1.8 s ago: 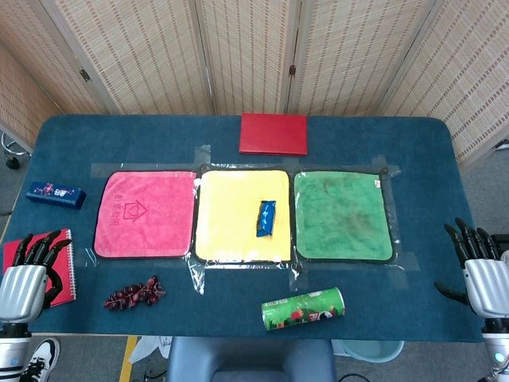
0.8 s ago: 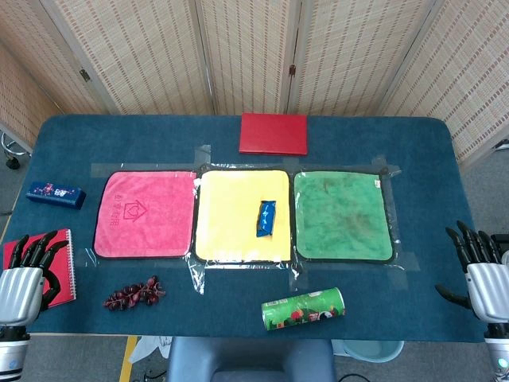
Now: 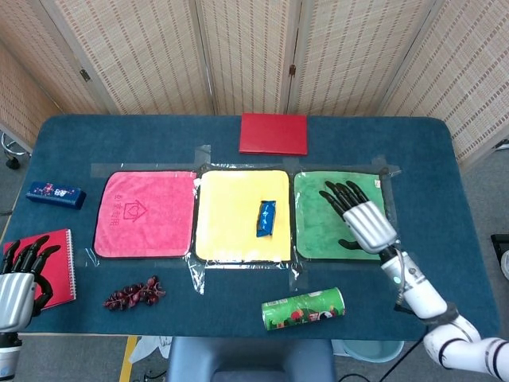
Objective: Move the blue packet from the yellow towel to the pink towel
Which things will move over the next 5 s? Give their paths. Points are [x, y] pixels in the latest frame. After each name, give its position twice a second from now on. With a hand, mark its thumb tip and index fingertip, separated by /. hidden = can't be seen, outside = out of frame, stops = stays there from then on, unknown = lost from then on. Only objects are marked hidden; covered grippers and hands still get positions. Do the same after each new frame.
blue snack packet: [266, 218] [266, 218] [266, 218] [266, 218] [251, 220] [231, 219] stops
left robot hand: [35, 314]/[60, 247] [30, 315]/[55, 248] [27, 315]/[52, 249] [25, 315]/[50, 250] [23, 316]/[49, 251] [21, 318]/[45, 253] [24, 316]/[49, 251] [39, 301]/[70, 236] [92, 268]/[136, 211] [165, 246]/[218, 207] [192, 243]/[236, 214]
right robot hand: [339, 241]/[320, 192] [312, 226]/[288, 182] [290, 219]/[263, 178] [276, 219]/[250, 181] [257, 221]/[228, 187] [230, 226]/[196, 190] [248, 220]/[216, 183] [294, 216]/[266, 174] [375, 244]/[358, 192] [406, 265]/[397, 209] [408, 266]/[400, 210]

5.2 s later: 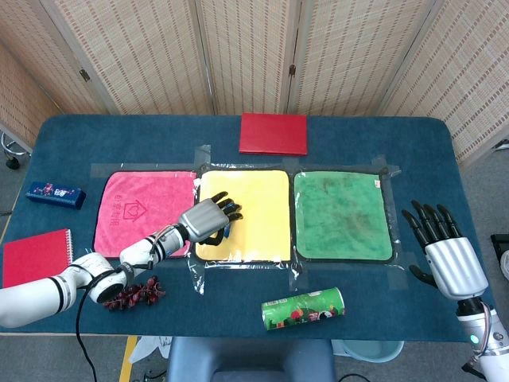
blue snack packet: [227, 218] hidden [227, 218] hidden hidden [185, 213] hidden hidden hidden hidden [153, 217]
left robot hand: [202, 242]/[243, 216] [215, 244]/[249, 221] [216, 246]/[247, 226] [207, 241]/[232, 221] [184, 234]/[205, 214] [174, 228]/[194, 207] [188, 226]/[212, 201] [179, 229]/[200, 203] [163, 229]/[182, 203] [148, 217]/[164, 188] [109, 212]/[107, 180]
right robot hand: [410, 267]/[402, 211] [410, 267]/[403, 210] [413, 268]/[406, 212] [417, 268]/[412, 212] [418, 267]/[414, 211] [418, 267]/[415, 211] [420, 268]/[416, 212] [419, 269]/[416, 212] [418, 270]/[416, 213] [422, 273]/[421, 215] [423, 274]/[424, 216]

